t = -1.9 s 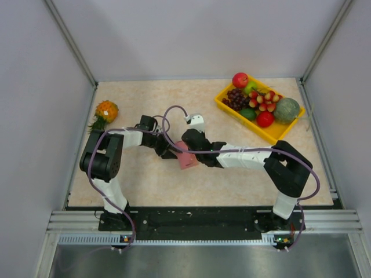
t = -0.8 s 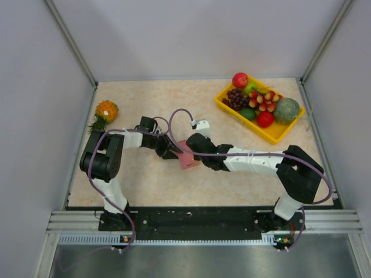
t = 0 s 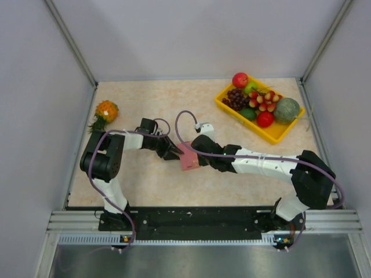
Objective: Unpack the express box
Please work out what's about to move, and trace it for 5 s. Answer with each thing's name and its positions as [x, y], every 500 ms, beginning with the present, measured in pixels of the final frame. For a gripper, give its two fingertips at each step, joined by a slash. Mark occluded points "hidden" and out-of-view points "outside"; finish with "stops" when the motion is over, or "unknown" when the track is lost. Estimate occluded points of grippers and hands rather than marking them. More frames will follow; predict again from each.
yellow utility knife: hidden [199, 158] hidden hidden [188, 127] [191, 130] [193, 133] [200, 137] [209, 149] [206, 160] [200, 158]
robot's left gripper: [180, 157]/[183, 153] [180, 157]/[183, 153] [178, 157]/[183, 152] [175, 156]/[176, 155] [182, 173]/[183, 173] [190, 175]/[190, 175] [191, 166]/[191, 166] [187, 165]/[187, 165] [175, 157]/[175, 157] [183, 143]/[183, 143] [166, 143]/[174, 137]
robot's right gripper: [200, 157]/[201, 157] [199, 154]/[200, 154] [195, 142]/[196, 142] [198, 125]/[199, 125] [187, 125]/[188, 125] [188, 127]/[188, 127] [192, 131]/[193, 131] [200, 133]/[201, 133] [208, 147]/[209, 147] [202, 160]/[203, 160] [199, 155]/[200, 155]

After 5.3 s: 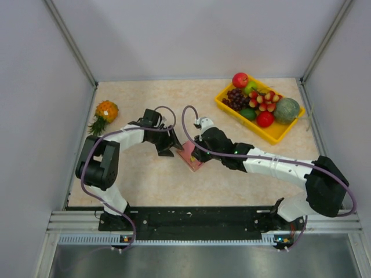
yellow utility knife: [197, 155] [193, 152] [192, 152] [192, 152] [194, 157] [196, 163] hidden hidden [194, 165] [194, 167] [199, 166]
robot's left gripper: [174, 155]/[183, 149] [177, 155]/[183, 151] [176, 155]/[183, 151] [176, 155]/[183, 152] [177, 154]/[182, 151] [177, 154]/[182, 151] [177, 154]/[182, 151] [179, 154]/[183, 151] [177, 154]/[183, 151] [182, 131]/[191, 128] [192, 137]/[199, 135]
robot's right gripper: [193, 153]/[194, 153] [188, 150]/[189, 149] [188, 150]/[189, 150] [188, 152]/[189, 152] [191, 160]/[191, 160] [193, 162]/[194, 162] [193, 163]/[194, 162] [199, 158]/[200, 158] [199, 157]/[200, 157] [190, 168]/[191, 168] [196, 164]/[197, 164]

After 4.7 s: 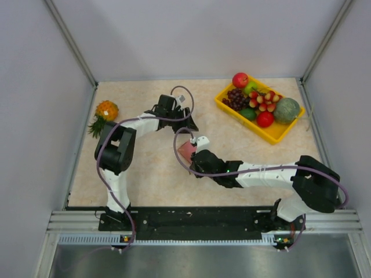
yellow utility knife: [194, 168] [204, 165] [213, 157] [215, 154] [215, 154] [212, 152] [211, 148] [213, 149] [212, 152] [209, 152] [205, 148]
robot's left gripper: [190, 132]/[198, 130] [190, 145]/[197, 143] [189, 157]/[193, 155] [187, 149]/[193, 147] [190, 152]/[191, 152] [187, 152]/[187, 152] [184, 155]/[184, 155] [180, 153]/[186, 150] [186, 156]/[188, 154] [185, 155]/[185, 154] [183, 155]/[183, 154]
robot's right gripper: [192, 166]/[193, 166] [204, 162]/[205, 162] [213, 154]/[214, 154] [215, 150]/[216, 150] [214, 150]/[215, 150] [211, 149]/[212, 149] [206, 145]/[207, 145] [213, 145]/[214, 145] [210, 150]/[211, 150] [208, 150]/[209, 150] [204, 145]/[205, 145]

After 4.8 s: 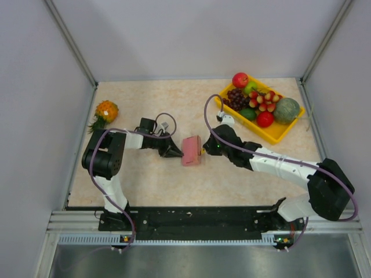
pink express box: [191, 151] [187, 148] [183, 148] [183, 148] [184, 148] [185, 150] [186, 154] [191, 168] [190, 166] [190, 164] [190, 163]
yellow utility knife: [208, 149] [199, 145] [191, 144] [189, 140] [200, 146] [212, 150] [226, 150] [237, 149] [229, 150] [224, 148] [221, 147]
robot's left gripper: [183, 155]/[184, 155] [180, 155]/[181, 154] [178, 156]/[179, 156] [170, 143]/[174, 141] [174, 143]/[184, 139] [181, 145]/[189, 146] [184, 150]/[188, 152] [188, 163]/[196, 171] [188, 166]/[191, 170] [189, 161]/[192, 166] [186, 164]/[190, 170]
robot's right gripper: [205, 146]/[206, 146] [196, 142]/[197, 142] [189, 141]/[190, 141] [185, 135]/[186, 135] [199, 142]/[200, 142] [213, 147]/[214, 147] [226, 147]/[227, 147] [238, 146]/[239, 147] [226, 150]/[227, 150] [225, 145]/[225, 145] [221, 143]/[222, 143]

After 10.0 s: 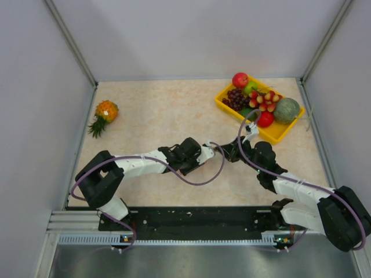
pink express box: [193, 163] [194, 163] [194, 163] [194, 163] [194, 163] [193, 161] [192, 160] [191, 158] [189, 156] [185, 156] [185, 156]
yellow utility knife: [221, 149] [223, 151] [223, 152] [223, 153] [224, 155] [224, 154] [222, 161] [212, 152] [202, 144] [192, 138] [191, 129]
robot's left gripper: [188, 165]/[190, 169] [188, 165]/[191, 169] [189, 165]/[191, 170] [189, 165]/[191, 170] [189, 165]/[191, 170] [188, 159]/[193, 167] [187, 148]/[200, 160] [169, 143]/[181, 146] [176, 160]/[184, 160] [167, 158]/[175, 156] [139, 127]/[157, 122]
robot's right gripper: [217, 148]/[217, 147] [218, 149]/[219, 149] [219, 150]/[220, 150] [219, 152]/[220, 151] [221, 154]/[221, 154] [226, 152]/[226, 152] [223, 158]/[224, 158] [209, 150]/[210, 150] [201, 142]/[201, 142] [190, 137]/[191, 137] [190, 131]/[191, 131]

